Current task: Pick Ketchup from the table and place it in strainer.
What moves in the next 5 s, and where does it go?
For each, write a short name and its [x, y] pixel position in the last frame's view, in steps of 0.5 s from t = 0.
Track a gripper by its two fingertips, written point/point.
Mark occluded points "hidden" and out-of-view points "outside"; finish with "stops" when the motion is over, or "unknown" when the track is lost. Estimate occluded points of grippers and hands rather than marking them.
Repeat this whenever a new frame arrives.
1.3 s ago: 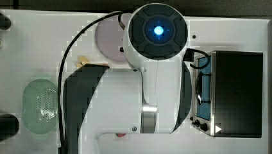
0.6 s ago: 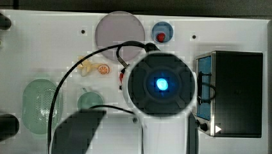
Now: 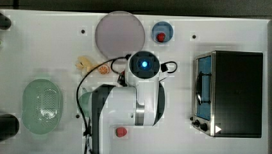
red ketchup bottle: [127, 88] [127, 88] [127, 88] [131, 88] [123, 86] [104, 82] [85, 77] [44, 100] [48, 103] [47, 103] hidden
gripper: [146, 91]/[126, 84] [143, 86]/[123, 87] [140, 86]/[122, 88] [139, 93]/[125, 95] [140, 87]/[127, 88] [131, 81]/[116, 82] [91, 83]/[73, 83] [48, 105]/[32, 105] [50, 109]/[31, 107] [57, 106]/[36, 102] [77, 99]/[55, 87]

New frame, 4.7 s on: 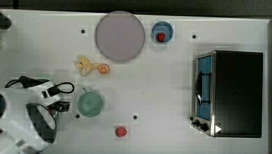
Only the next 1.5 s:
gripper: [65, 104]/[44, 98] [98, 90]/[74, 71] [171, 93]/[156, 65] [179, 100]/[165, 73]

